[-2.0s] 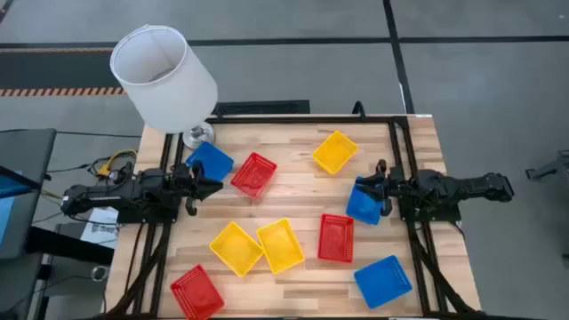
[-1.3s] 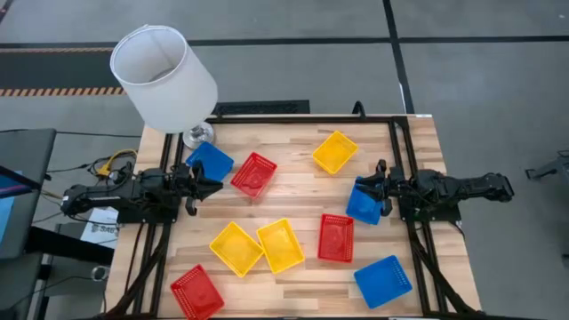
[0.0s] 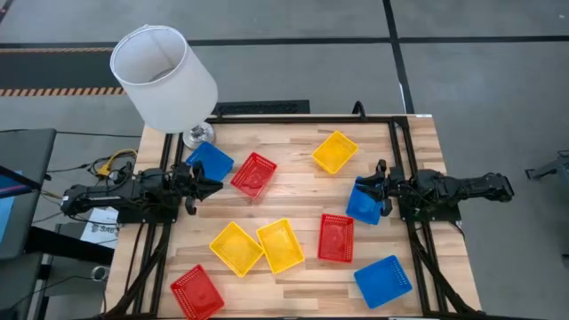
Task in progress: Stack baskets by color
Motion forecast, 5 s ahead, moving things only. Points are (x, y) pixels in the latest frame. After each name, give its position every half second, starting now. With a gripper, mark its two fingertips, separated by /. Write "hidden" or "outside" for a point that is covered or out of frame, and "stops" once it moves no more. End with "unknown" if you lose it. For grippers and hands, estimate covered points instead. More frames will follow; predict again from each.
robot's left gripper: (222, 186)/(222, 188) (222, 183)/(222, 184) (222, 176)/(221, 177) (214, 161)/(213, 161) (208, 152)/(204, 154) (207, 175)/(216, 176) (217, 177)/(228, 180) (226, 200)/(236, 204) (218, 171)/(230, 175) (218, 185)/(229, 188) (236, 199)/(245, 202)
robot's right gripper: (355, 187)/(355, 181) (355, 187)/(355, 181) (357, 184)/(356, 179) (363, 167)/(361, 166) (365, 147)/(366, 142) (354, 163)/(364, 157) (351, 175)/(361, 168) stops

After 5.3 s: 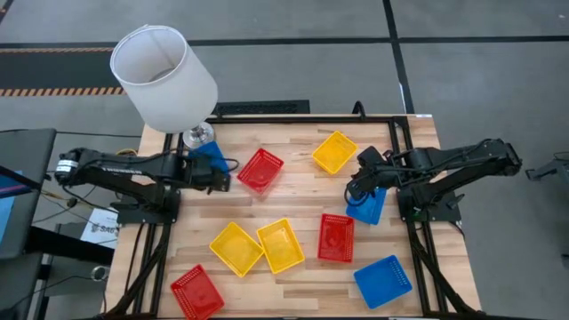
blue plastic basket: (209, 161) (208, 161) (208, 161) (211, 165) (215, 172) stops
red plastic basket: (336, 238) (336, 238) (336, 238) (336, 238) (336, 238) (336, 235) (334, 231) (330, 230) (330, 229) (333, 229) (313, 196)
robot's left gripper: (205, 179)/(218, 181) (196, 177)/(209, 177) (214, 174)/(225, 179) (216, 184)/(226, 190) (220, 187)/(229, 192) (220, 178)/(229, 180) (218, 177)/(226, 178) (218, 176)/(226, 178) (218, 175)/(226, 177) (217, 175)/(225, 177) (213, 167)/(219, 168)
robot's right gripper: (350, 177)/(358, 170) (350, 176)/(358, 169) (350, 176)/(358, 169) (346, 174)/(354, 168) (333, 203)/(337, 194) (333, 224)/(333, 212) (332, 216)/(332, 214) (329, 202)/(329, 202) (330, 212)/(332, 201) (331, 210)/(331, 209) (317, 179)/(317, 179)

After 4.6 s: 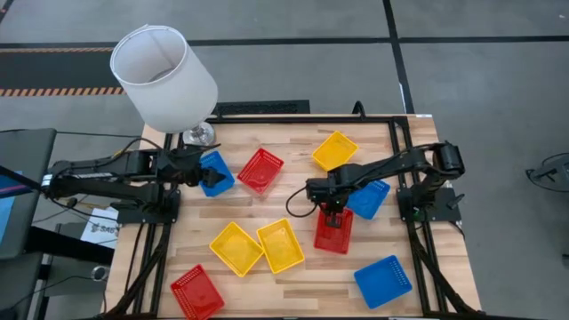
red plastic basket: (333, 228) (308, 188) (289, 178) (271, 169) (264, 168) (267, 170) stops
robot's left gripper: (216, 174)/(225, 177) (211, 164)/(217, 165) (208, 161)/(213, 161) stops
robot's right gripper: (331, 209)/(331, 208) (310, 165)/(310, 164) (277, 131)/(277, 131) (265, 147)/(265, 147) (270, 151)/(270, 150) (272, 154)/(273, 153) (271, 155)/(274, 152) (289, 152)/(293, 145) (307, 168)/(312, 159) (322, 170)/(328, 162) (321, 174)/(326, 166)

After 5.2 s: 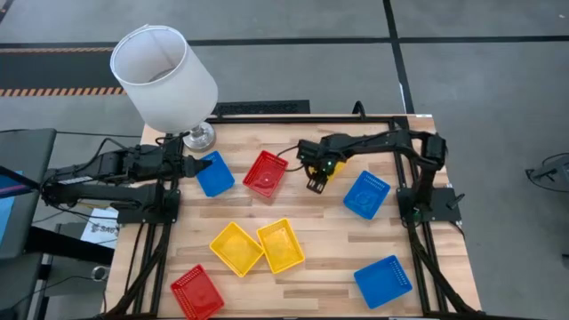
yellow plastic basket: (327, 161) (315, 176) (308, 184) stops
blue plastic basket: (367, 195) (367, 195) (367, 195) (360, 201) (354, 205) stops
blue plastic basket: (382, 282) (382, 282) (382, 282) (382, 282) (382, 282) (382, 282) (382, 282) (382, 282) (375, 259) (368, 230) (361, 201)
robot's right gripper: (316, 182)/(319, 175) (295, 197)/(296, 189) (346, 211)/(351, 203) (341, 217)/(345, 210) (336, 222)/(340, 215) (391, 259)/(399, 251) (399, 274)/(410, 268) (398, 272)/(400, 271) (389, 248)/(389, 248) (390, 188)/(390, 188) (370, 180)/(370, 180)

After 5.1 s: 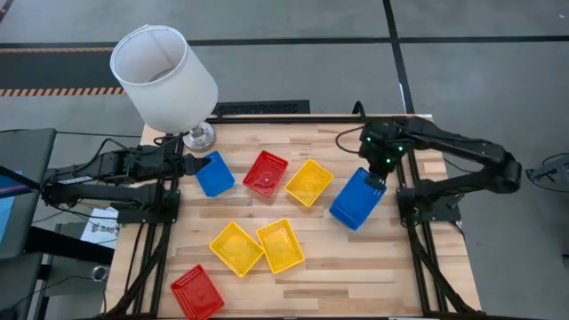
robot's right gripper: (369, 180)/(369, 179) (371, 186)/(371, 186) (369, 183)/(370, 183) (369, 184)/(369, 183) (369, 189)/(370, 188) (369, 190)/(370, 188) (367, 192)/(370, 188) (367, 190)/(370, 186) (364, 190)/(369, 183) (359, 178)/(364, 172) (372, 196)/(378, 190)

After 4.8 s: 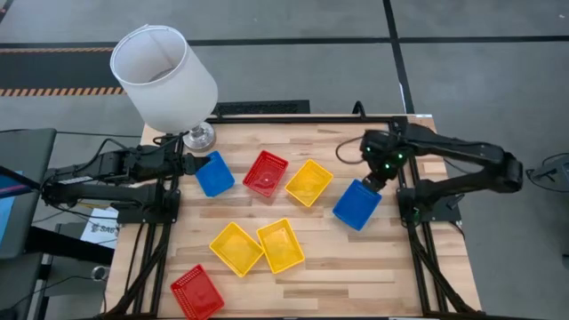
yellow plastic basket: (280, 245) (280, 245) (280, 245) (280, 245) (280, 245) (280, 245) (283, 237) (287, 204) (301, 176) (309, 169) (309, 175)
robot's right gripper: (371, 189)/(377, 183) (371, 204)/(376, 199) (370, 207)/(376, 202) (343, 192)/(348, 187) (287, 200)/(287, 190) (275, 224)/(270, 212) (280, 228)/(278, 221) (286, 203)/(286, 202) (324, 162)/(324, 162) (320, 170)/(321, 170) (320, 169)/(321, 169)

